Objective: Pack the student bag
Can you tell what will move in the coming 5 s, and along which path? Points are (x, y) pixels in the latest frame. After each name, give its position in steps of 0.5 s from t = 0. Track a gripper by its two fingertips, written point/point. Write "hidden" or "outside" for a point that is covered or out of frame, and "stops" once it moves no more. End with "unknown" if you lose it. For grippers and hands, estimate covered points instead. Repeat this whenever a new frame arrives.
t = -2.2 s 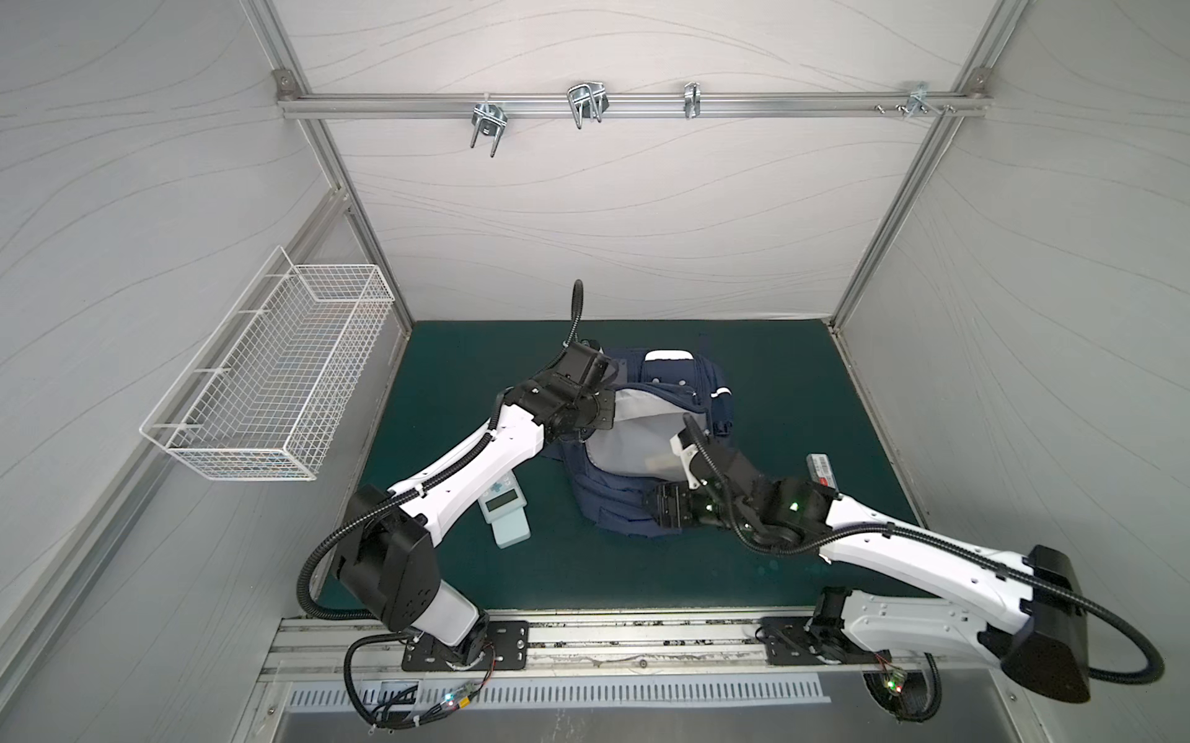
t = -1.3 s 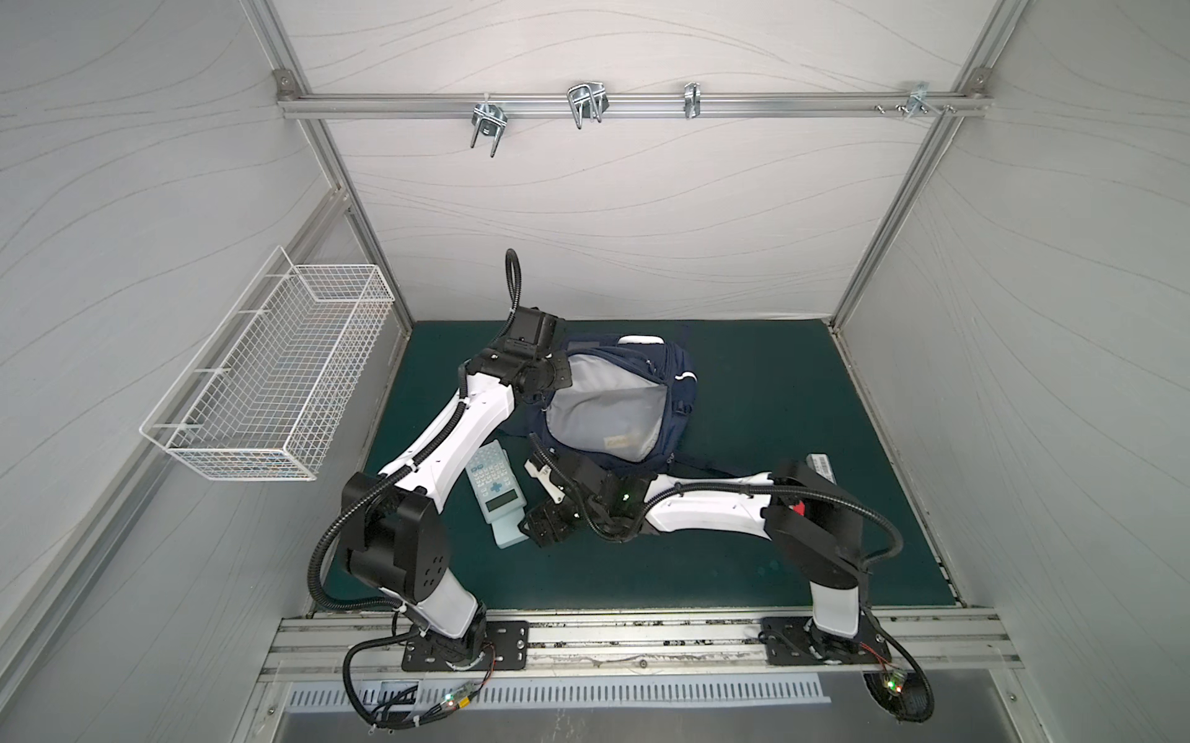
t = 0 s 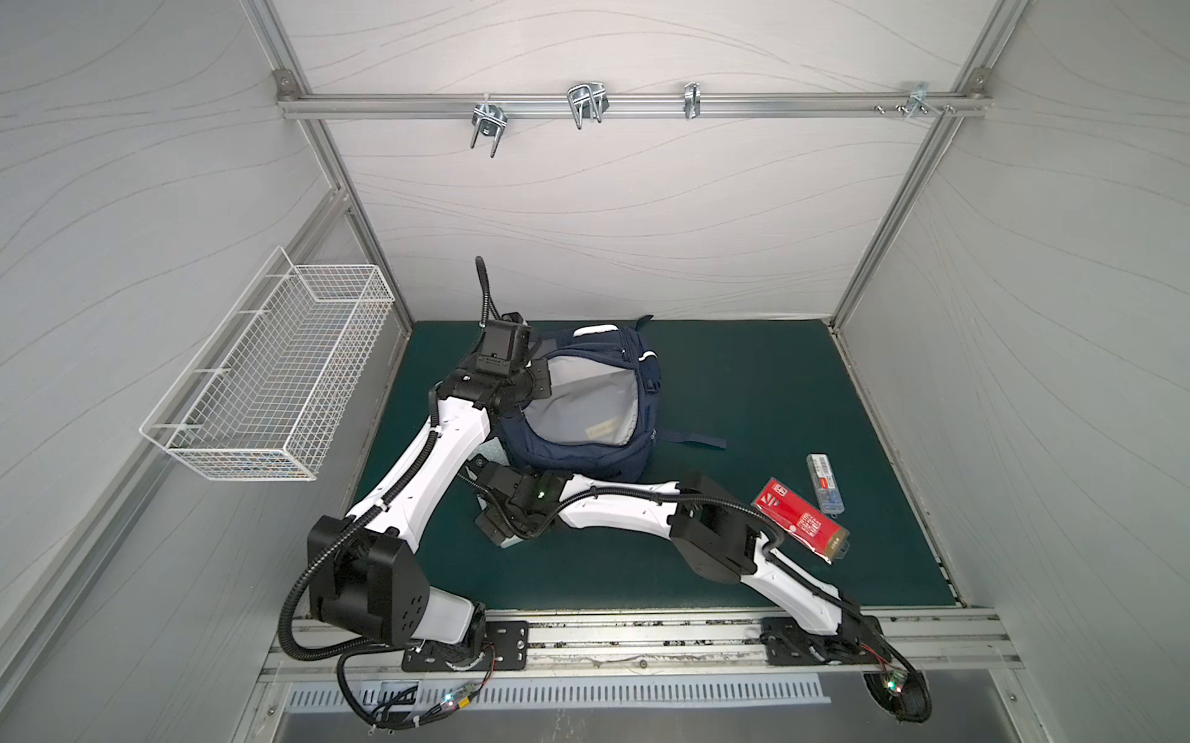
light blue pencil case: (504, 515) hidden (556, 496) (635, 476) (659, 424) (628, 418) (618, 412) (608, 407) (601, 410) stops
light blue calculator: (487, 474) (485, 476) (491, 503) (493, 503) (493, 503) (493, 503) (493, 503) (492, 503) (490, 503) (487, 502) (504, 503)
left gripper: (541, 379)/(547, 385) (543, 381)/(548, 386) (548, 383)/(554, 388) (586, 403)/(592, 409) (606, 419)/(611, 424) (604, 422)/(610, 427) (579, 405)/(585, 411) (558, 392)/(564, 398) (551, 392)/(556, 398) stops
right gripper: (478, 520)/(502, 542) (515, 509)/(532, 531) (565, 522)/(584, 509) (641, 511)/(663, 500) (654, 451)/(679, 445) (615, 427)/(640, 425) (574, 494)/(596, 504) (534, 546)/(555, 565) (501, 537)/(522, 557) (485, 526)/(508, 549) (506, 528)/(528, 546)

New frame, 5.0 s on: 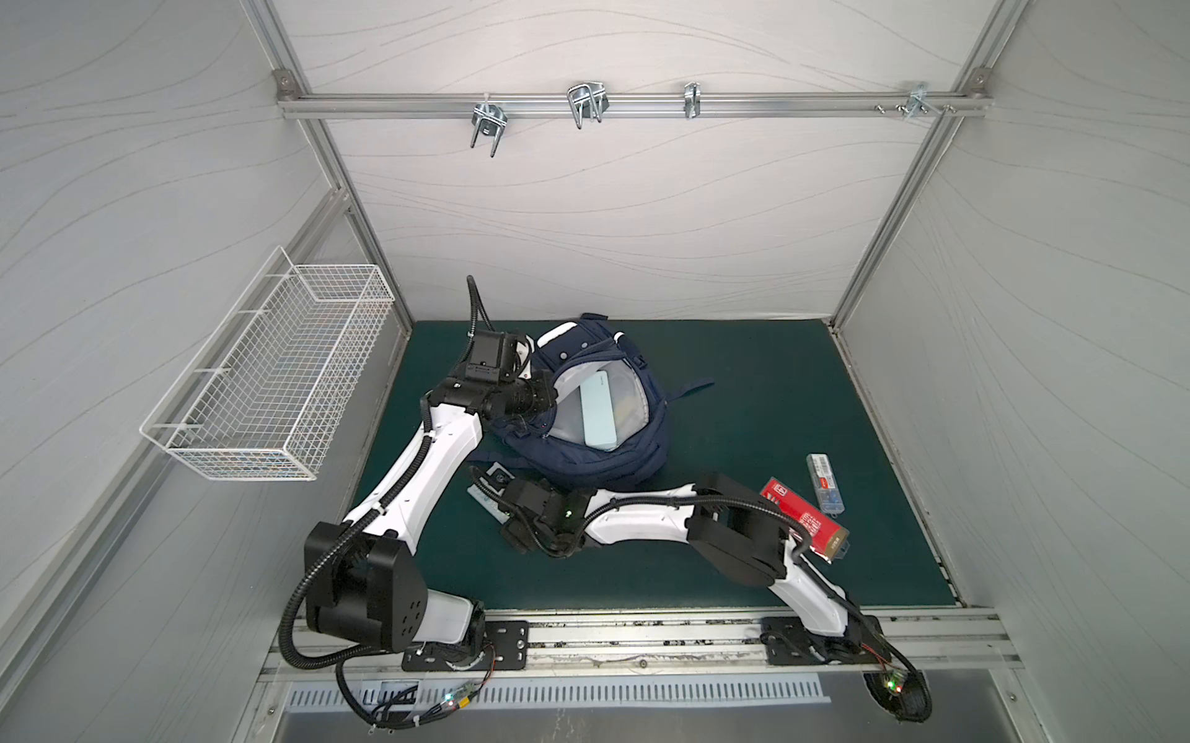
light blue calculator: (504, 503) (573, 522) (638, 470) (636, 424) (623, 419) (617, 424) (610, 428) (610, 435) (615, 442) hidden hidden
left gripper: (548, 394)/(552, 399) (550, 396)/(554, 401) (567, 403)/(573, 409) (567, 421)/(573, 426) (568, 428)/(573, 433) (571, 430)/(576, 435) (574, 432)/(579, 437) (574, 438)/(578, 444) (560, 452)/(560, 463) (538, 463)/(532, 483) (541, 454)/(534, 472)
right gripper: (506, 528)/(528, 546) (573, 555)/(597, 567) (642, 505)/(666, 494) (634, 451)/(656, 442) (625, 441)/(646, 436) (642, 457)/(658, 463) (659, 472)/(670, 489) (665, 494)/(673, 519) (641, 524)/(652, 549) (605, 544)/(620, 565) (600, 542)/(616, 562)

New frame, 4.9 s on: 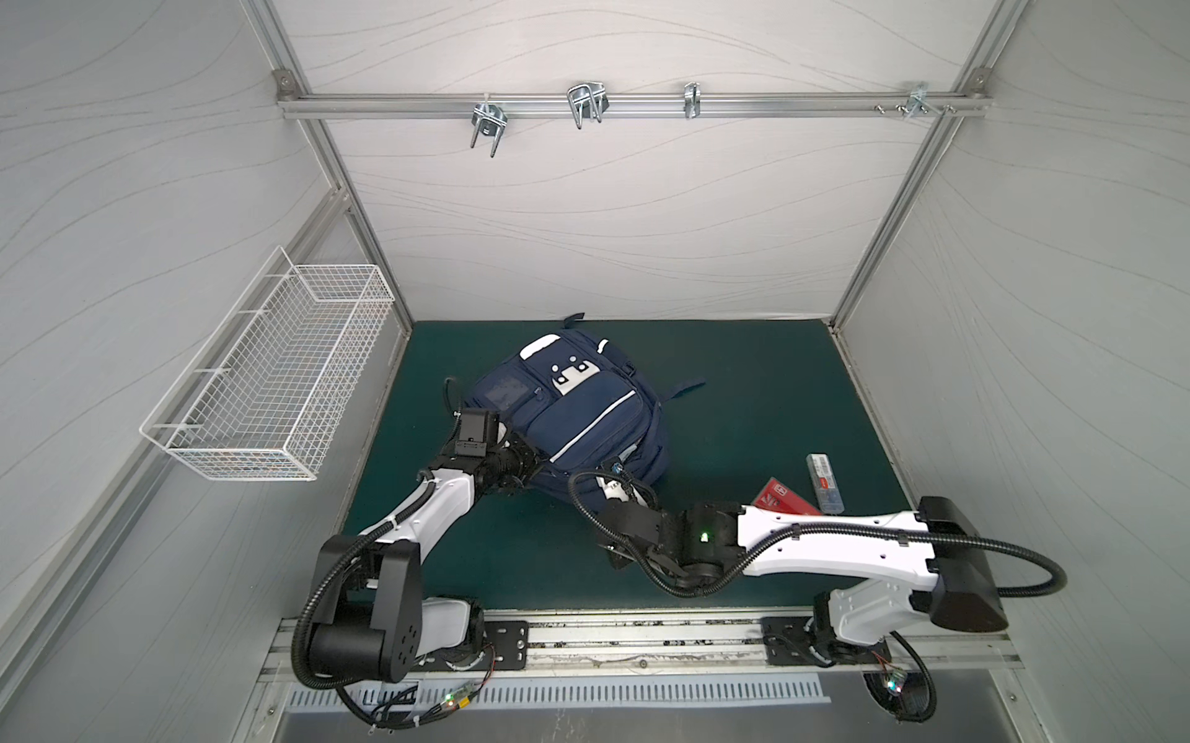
navy blue backpack: (569, 418) (569, 418) (571, 420) (573, 422) (574, 422) (576, 422) (580, 425) (590, 435) (596, 441) (602, 445) (605, 448)
left gripper: (541, 455)/(534, 474) (541, 449)/(539, 459) (545, 448)/(544, 456) (547, 448)/(547, 456) (549, 450)/(549, 458) (552, 451)/(552, 459) (557, 453)/(557, 460) (547, 461)/(545, 469) (557, 473)/(555, 481) (568, 481)/(566, 491) (573, 482)/(571, 491)
right gripper: (601, 544)/(617, 565) (597, 524)/(607, 546) (575, 503)/(585, 523) (561, 489)/(570, 506) (555, 484)/(564, 497) (550, 478)/(560, 489) (613, 498)/(621, 511) (642, 522)/(650, 535) (637, 536)/(646, 549) (638, 538)/(646, 551) (665, 514)/(671, 529)

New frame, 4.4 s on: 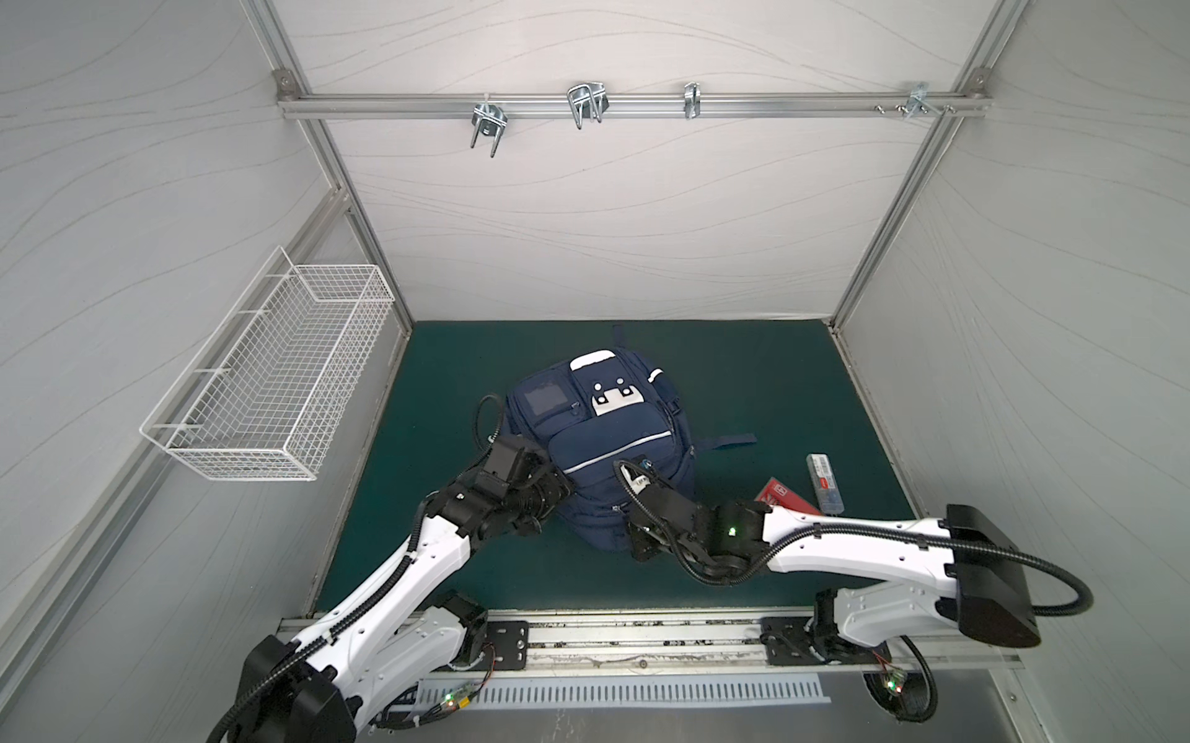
left gripper: (567, 481)/(565, 490) (571, 482)/(570, 491) (576, 483)/(574, 492) (581, 484)/(580, 493) (590, 486)/(588, 495) (598, 487)/(596, 497) (599, 487)/(597, 497) (591, 486)/(589, 496) (588, 493)/(586, 503) (579, 499)/(577, 508) (576, 505)/(575, 513)
right gripper: (630, 544)/(640, 557) (658, 521)/(665, 535) (685, 497)/(690, 513) (694, 490)/(698, 506) (675, 506)/(680, 522) (656, 523)/(663, 538) (658, 516)/(664, 530) (681, 474)/(685, 486) (676, 444)/(680, 454) (679, 435)/(684, 448) (685, 435)/(696, 456)

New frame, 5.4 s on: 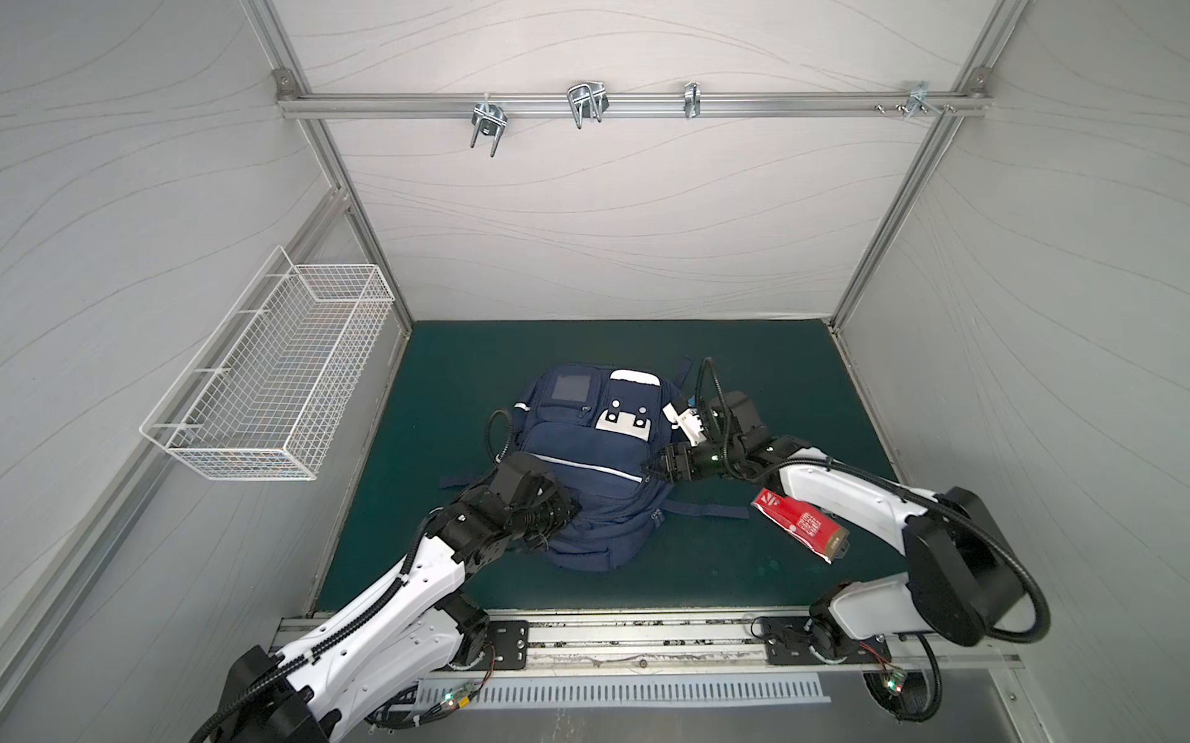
right gripper: (653, 459)/(660, 476) (647, 457)/(654, 472) (638, 489)/(651, 502) (642, 489)/(653, 503) (641, 485)/(652, 499) (638, 479)/(649, 491) (636, 478)/(647, 489) (637, 485)/(647, 496) stops

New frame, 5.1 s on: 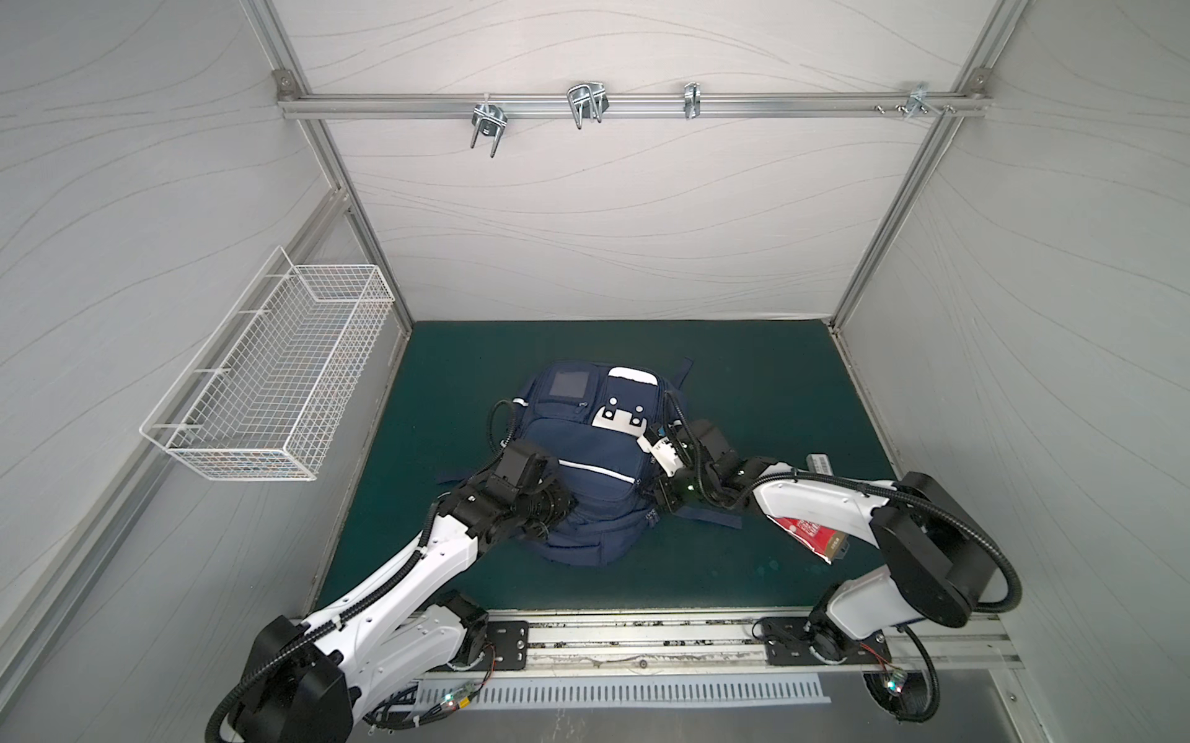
navy blue backpack: (593, 461) (593, 460) (593, 459) (593, 455) (593, 455) (594, 458) (600, 458) (608, 459) (612, 454) (612, 445) (612, 444)
left gripper: (575, 500)/(573, 507) (575, 499)/(573, 506) (575, 498)/(573, 505) (573, 498)/(571, 505) (574, 496)/(571, 507) (556, 474)/(547, 491) (537, 466)/(530, 482) (528, 471)/(524, 482) (560, 481)/(556, 491) (566, 474)/(560, 490) (560, 459)/(553, 476)
right gripper: (638, 489)/(649, 503) (631, 493)/(643, 507) (625, 498)/(638, 511) (627, 490)/(640, 506) (636, 494)/(647, 510) (641, 501)/(651, 516) (637, 508)/(647, 525) (610, 516)/(621, 535) (616, 492)/(628, 511) (656, 471)/(667, 490) (646, 476)/(658, 495)

